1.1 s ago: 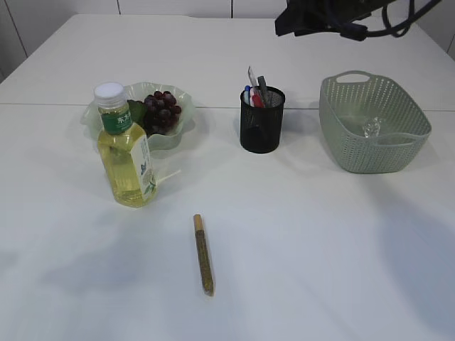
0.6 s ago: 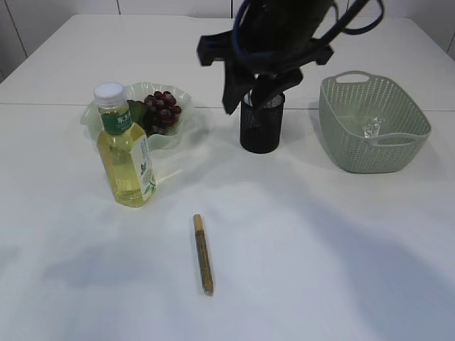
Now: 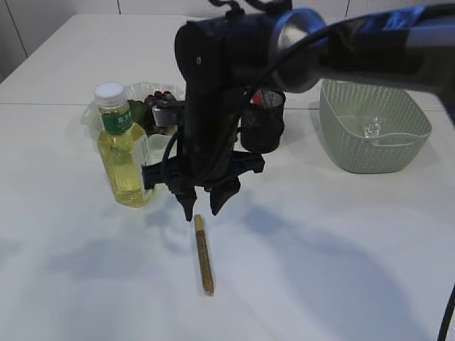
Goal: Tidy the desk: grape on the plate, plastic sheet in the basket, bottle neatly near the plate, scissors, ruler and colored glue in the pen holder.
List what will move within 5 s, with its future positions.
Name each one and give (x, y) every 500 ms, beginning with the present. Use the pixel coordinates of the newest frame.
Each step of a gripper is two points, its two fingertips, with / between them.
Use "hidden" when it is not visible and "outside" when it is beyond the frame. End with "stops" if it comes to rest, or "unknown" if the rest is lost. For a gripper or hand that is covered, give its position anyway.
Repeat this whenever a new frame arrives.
gold glitter glue pen: (203, 254) (203, 254) (203, 254) (203, 254) (209, 255) (217, 202) (238, 128) (263, 69) (268, 67) (273, 67) (266, 104)
robot's right gripper: (185, 215)/(209, 210) (186, 236)/(210, 232) (187, 237)/(210, 233) (190, 243)/(212, 238) (198, 245)/(208, 243) (194, 217)/(202, 216) (226, 119)/(232, 120) (269, 36)/(273, 37) (268, 39)/(272, 39) (266, 52)/(274, 50) (274, 61)/(290, 61)

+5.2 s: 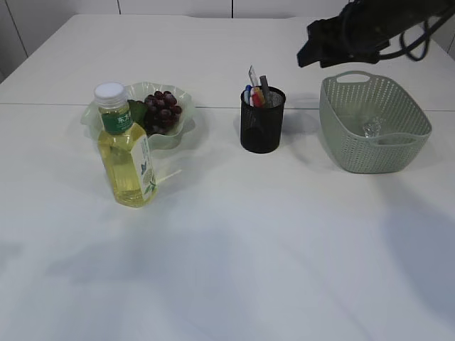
robot's right gripper: (297, 61)/(316, 63) (401, 46)/(431, 43) (427, 42)/outside outside outside stops

